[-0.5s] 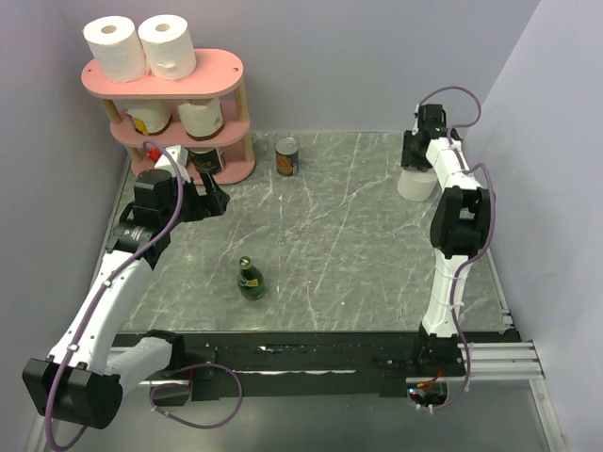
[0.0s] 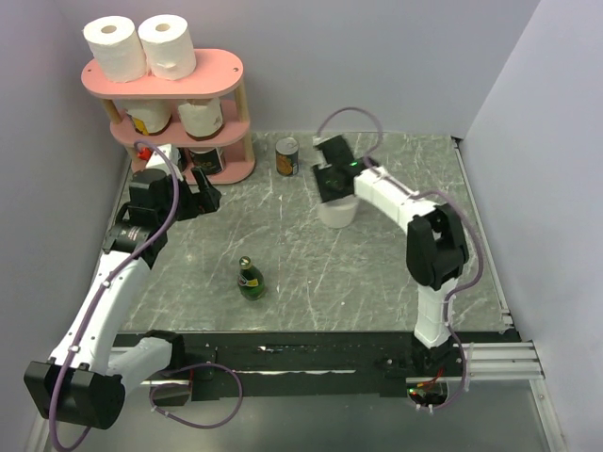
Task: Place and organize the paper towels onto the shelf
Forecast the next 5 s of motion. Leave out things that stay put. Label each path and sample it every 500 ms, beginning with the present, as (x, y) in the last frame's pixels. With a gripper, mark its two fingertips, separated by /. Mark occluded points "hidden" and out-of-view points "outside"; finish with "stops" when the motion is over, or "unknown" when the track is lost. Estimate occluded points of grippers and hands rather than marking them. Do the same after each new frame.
white paper towel roll: (337, 204) (317, 210) (296, 216) (296, 216) (296, 216) (296, 215) (293, 210) (255, 141) (206, 83) (190, 64) (197, 58)
robot's left gripper: (187, 200)/(219, 193) (188, 203)/(218, 194) (215, 188)/(243, 180) (258, 201)/(283, 196) (269, 203)/(293, 199) (276, 210)/(293, 207) (276, 209)/(290, 207) (251, 131)/(267, 127) (171, 86)/(188, 76) (165, 70)/(179, 60) (172, 63)/(185, 54)
robot's right gripper: (324, 198)/(335, 195) (281, 213)/(296, 205) (300, 202)/(331, 187) (337, 237)/(369, 225) (345, 237)/(377, 225) (348, 237)/(380, 225) (348, 236)/(381, 225) (350, 238)/(383, 227) (356, 238)/(389, 226) stops

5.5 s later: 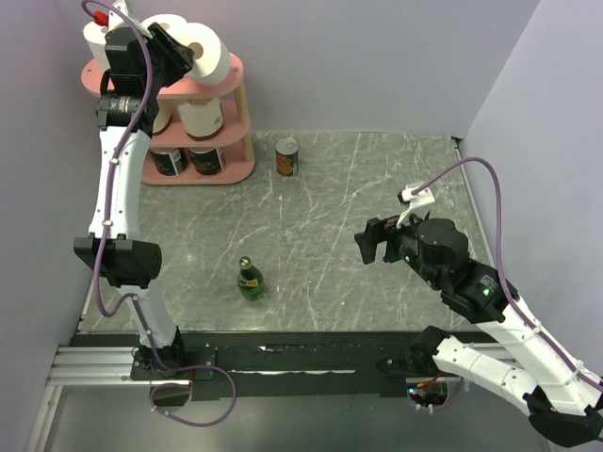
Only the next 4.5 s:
robot's left gripper: (176, 60)/(190, 51) (177, 60)/(191, 51) (172, 53)/(190, 40) (170, 68)/(186, 59) (199, 78)/(215, 71) (204, 70)/(221, 64) (201, 83)/(226, 76) (195, 145)/(226, 146) (206, 197)/(232, 203) (206, 195)/(232, 202)

